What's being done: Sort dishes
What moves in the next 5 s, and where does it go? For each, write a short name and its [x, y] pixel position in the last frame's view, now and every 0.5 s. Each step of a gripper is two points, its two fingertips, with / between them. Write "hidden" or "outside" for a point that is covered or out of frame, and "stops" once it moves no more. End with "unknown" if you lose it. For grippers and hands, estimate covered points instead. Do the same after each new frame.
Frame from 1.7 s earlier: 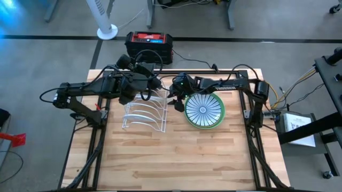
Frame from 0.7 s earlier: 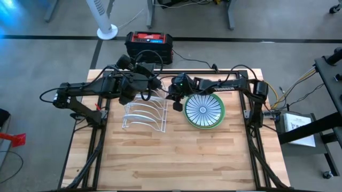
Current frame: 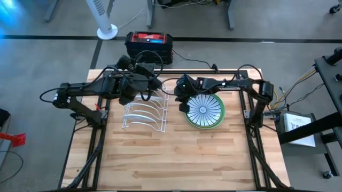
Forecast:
robot's left gripper: [143, 57]/[154, 65] [159, 75]/[167, 86] [181, 95]/[186, 106] [193, 104]/[196, 111] [197, 108]/[197, 108] [196, 113]/[196, 113] [195, 114]/[195, 114] [195, 114]/[195, 114] stops
robot's right gripper: [176, 101]/[176, 101] [196, 106]/[196, 106] [208, 105]/[208, 105] [211, 102]/[211, 102] [215, 105]/[215, 105] [216, 102]/[216, 102] [219, 104]/[222, 102] [214, 106]/[218, 103] [216, 107]/[220, 104] [214, 106]/[217, 104] [213, 105]/[215, 103]

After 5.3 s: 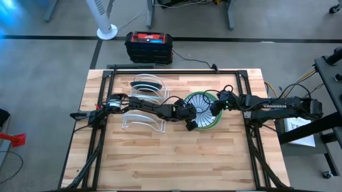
robot's left gripper: [193, 113]/[193, 113] [192, 112]/[192, 112] [192, 112]/[192, 112] [192, 112]/[192, 112] [193, 113]/[193, 113] [194, 112]/[194, 112] [194, 112]/[194, 112] [196, 109]/[196, 109] [187, 106]/[187, 106] [181, 105]/[182, 106] [182, 104]/[185, 106]

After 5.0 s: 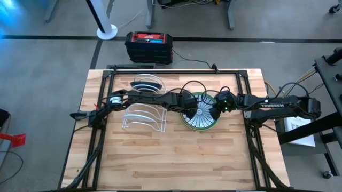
blue-and-white striped plate: [199, 111] [199, 111] [200, 111] [200, 111] [203, 111] [206, 110] stops
green plate: [199, 111] [199, 111] [199, 111] [200, 111] [201, 111] [203, 111] [204, 111] [205, 110] stops
robot's left gripper: [182, 104]/[185, 106] [182, 105]/[185, 107] [183, 105]/[186, 108] [184, 107]/[187, 109] [186, 107]/[189, 110] [189, 106]/[192, 109] [192, 104]/[195, 106] [193, 101]/[196, 104] [195, 98]/[198, 101] [195, 97]/[196, 99] [195, 96]/[195, 96]

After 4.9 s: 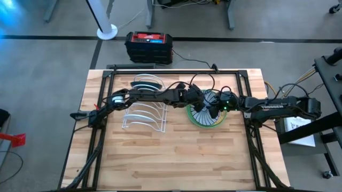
robot's left gripper: [195, 96]/[196, 96] [195, 97]/[195, 97] [195, 95]/[195, 95] [196, 97]/[196, 97] [198, 104]/[198, 104] [196, 110]/[196, 110] [190, 105]/[190, 105] [190, 103]/[191, 104] [187, 100]/[191, 104] stops
robot's right gripper: [206, 107]/[209, 104] [206, 104]/[209, 101] [214, 101]/[218, 97] [215, 106]/[218, 102] [216, 112]/[218, 109] [217, 114]/[217, 114] [213, 114]/[213, 114] stops

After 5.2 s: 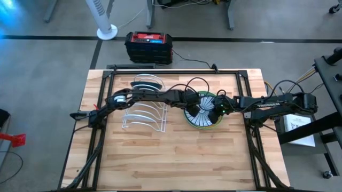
blue-and-white striped plate: [202, 110] [202, 109] [203, 108] [203, 106] [203, 106] [203, 105] [203, 105] [203, 105] [204, 105] [210, 108] [212, 109]
robot's left gripper: [186, 104]/[190, 107] [189, 102]/[192, 106] [191, 100]/[195, 103] [195, 96]/[198, 100] [193, 97]/[196, 101] [194, 97]/[194, 97] [194, 97]/[194, 97] [195, 98]/[195, 98] [192, 99]/[195, 102] [195, 106]/[197, 109] [196, 103]/[197, 104]
robot's right gripper: [210, 113]/[210, 113] [210, 113]/[210, 113] [210, 112]/[210, 112] [208, 110]/[208, 110] [208, 109]/[208, 109] [208, 109]/[208, 109] [208, 108]/[208, 108] stops

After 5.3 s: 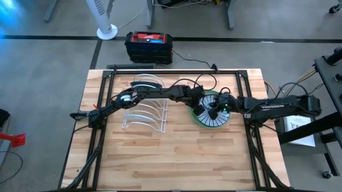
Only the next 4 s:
robot's right gripper: [209, 104]/[209, 104] [222, 101]/[222, 101] [222, 109]/[222, 109] [218, 109]/[218, 109] [216, 108]/[216, 108] stops

